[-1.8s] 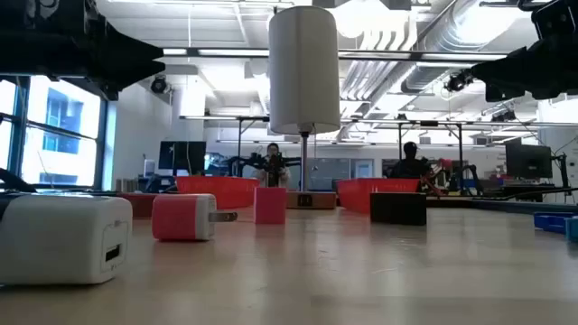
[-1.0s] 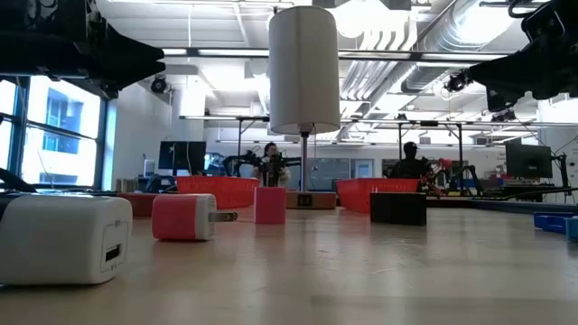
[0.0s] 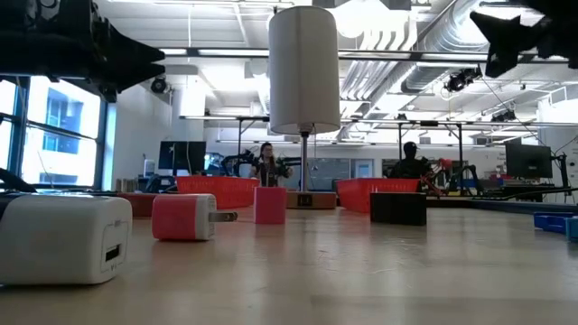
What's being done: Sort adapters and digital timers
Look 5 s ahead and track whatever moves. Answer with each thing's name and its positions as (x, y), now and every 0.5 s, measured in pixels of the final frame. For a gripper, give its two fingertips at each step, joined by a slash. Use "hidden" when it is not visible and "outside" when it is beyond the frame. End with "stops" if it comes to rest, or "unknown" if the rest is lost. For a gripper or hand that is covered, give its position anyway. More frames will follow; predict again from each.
robot's left gripper: (164, 75)/(164, 64) (163, 77)/(165, 67) (163, 78)/(165, 67) (163, 78)/(165, 67) (165, 86)/(166, 75) (167, 99)/(169, 88) (169, 95)/(168, 82) stops
robot's right gripper: outside/(471, 13) outside/(473, 8) (465, 20)/(445, 44) (480, 125)/(465, 135) (496, 188)/(476, 193) (473, 240)/(457, 235) (456, 241)/(442, 233) (443, 232)/(432, 224) (413, 243)/(406, 230) (404, 240)/(400, 229) (398, 230)/(397, 226)

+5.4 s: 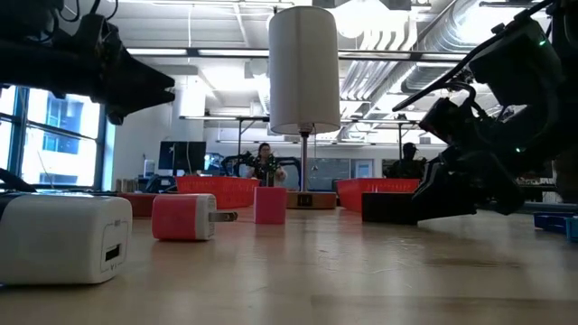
black digital timer: (390, 209) (381, 180) (379, 155) (378, 145) (378, 143) (366, 133) (350, 121) (337, 106) (329, 94) stops
robot's left gripper: (172, 102)/(172, 91) (184, 99)/(181, 89) (210, 80)/(208, 66) (214, 96)/(215, 82) (222, 81)/(221, 58) (227, 63)/(224, 30) (263, 41)/(266, 31) (276, 64)/(279, 78) (312, 73)/(320, 102) (320, 74)/(326, 101) (321, 85)/(324, 102)
robot's right gripper: (394, 224)/(394, 223) (384, 192)/(384, 192) (379, 158)/(379, 158) (380, 158)/(379, 158) (380, 158)/(379, 158) (369, 137)/(367, 138) (350, 130)/(349, 135) (334, 112)/(334, 117) (331, 96)/(330, 103) stops

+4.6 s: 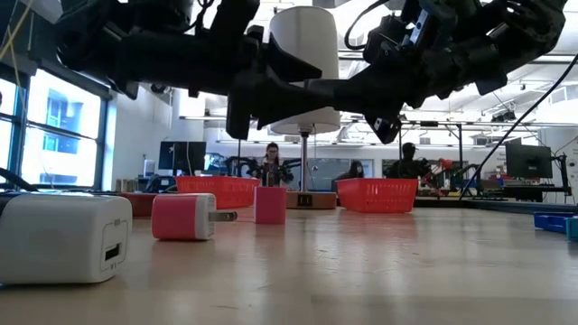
black digital timer: (331, 94) (331, 94) (300, 99) (270, 105) (241, 134) (219, 172) hidden hidden hidden hidden hidden
robot's left gripper: (321, 77)/(326, 103) (321, 86)/(324, 101) (319, 93)/(324, 99) (288, 97)/(293, 97) (215, 128)/(225, 128) (204, 160)/(216, 161) (215, 172)/(226, 173) (214, 172)/(227, 174) (222, 160)/(238, 163) (227, 115)/(229, 108) (177, 141)/(161, 135)
robot's right gripper: (334, 98)/(332, 104) (334, 98)/(332, 104) (332, 100)/(330, 118) (340, 126)/(340, 148) (346, 139)/(347, 159) (349, 141)/(350, 160) (350, 142)/(350, 160) (351, 143)/(351, 161) (351, 143)/(351, 161) (357, 152)/(356, 168) (361, 151)/(358, 167)

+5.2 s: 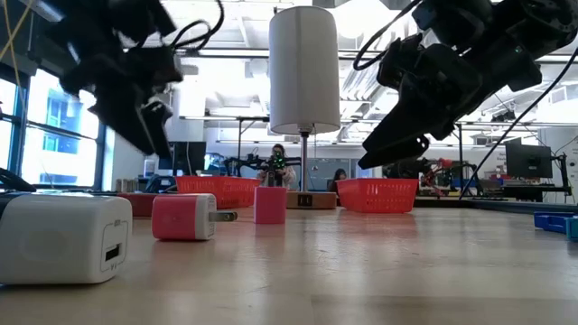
red digital timer: (139, 205) (139, 205) (139, 205) (139, 205) (139, 205) (139, 205) (139, 205) (139, 205) (142, 205) (169, 181) (210, 140)
robot's left gripper: (169, 156)/(153, 152) (164, 178)/(148, 176) (160, 187)/(144, 187) (159, 189)/(143, 189) (152, 196)/(135, 196) (147, 200)/(131, 198) (143, 209)/(129, 208) (156, 217)/(142, 223) (163, 225)/(153, 231) (182, 208)/(175, 210) (228, 157)/(224, 167)
robot's right gripper: (362, 150)/(359, 167) (362, 150)/(359, 167) (361, 149)/(358, 165) (361, 149)/(358, 165) (357, 150)/(357, 165) (353, 143)/(354, 161) (352, 142)/(353, 160) (350, 138)/(351, 157) (350, 139)/(351, 157) (348, 136)/(351, 157) (345, 130)/(350, 156)

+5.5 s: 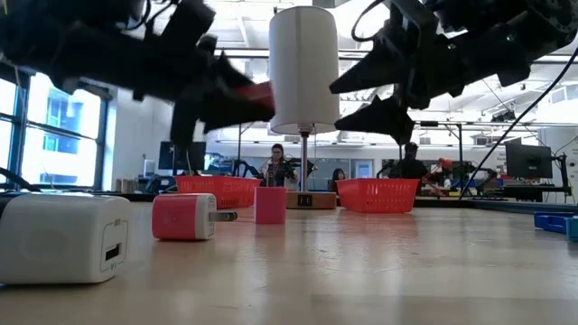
red digital timer: (251, 99) (275, 94) (299, 90) (319, 87) (325, 92) (331, 97) (333, 99) (335, 102) (339, 110) (374, 102) (401, 114)
robot's left gripper: (271, 95)/(273, 113) (300, 80)/(305, 95) (325, 83)/(331, 101) (332, 80)/(338, 96) (338, 74)/(345, 89) (343, 91)/(350, 108) (343, 91)/(351, 108) (343, 94)/(351, 114) (343, 86)/(355, 112) (328, 75)/(344, 103) (322, 88)/(340, 113)
robot's right gripper: (329, 92)/(333, 125) (319, 71)/(326, 106) (320, 73)/(326, 107) (319, 76)/(327, 108) (319, 77)/(326, 109) (319, 82)/(325, 111) (322, 93)/(325, 106) (323, 96)/(325, 107) (326, 98)/(328, 109) (365, 89)/(369, 94) (400, 109)/(408, 109)

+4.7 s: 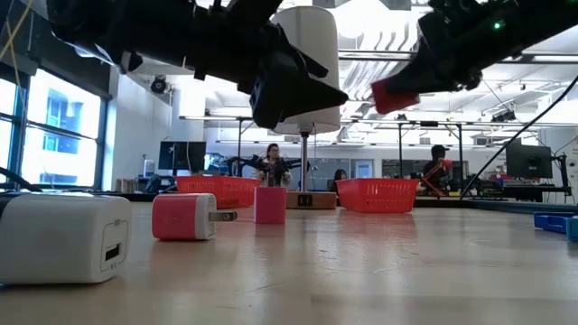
red digital timer: (396, 95) (405, 127) (377, 153) (368, 181) hidden hidden hidden hidden hidden hidden hidden
robot's left gripper: (325, 75)/(343, 101) (321, 93)/(338, 118) (311, 109)/(327, 134) (303, 109)/(319, 138) (303, 111)/(319, 139) (304, 111)/(320, 138) (301, 111)/(319, 137) (300, 110)/(318, 136) (297, 110)/(315, 136) (296, 96)/(313, 127) (285, 73)/(300, 105)
robot's right gripper: (387, 90)/(393, 92) (395, 124)/(404, 125) (367, 150)/(375, 150) (358, 177)/(366, 177) (356, 182)/(366, 183) (347, 169)/(356, 170) (348, 137)/(350, 142) (369, 152)/(367, 159) (366, 152)/(366, 158) (367, 146)/(365, 161) (382, 96)/(381, 110)

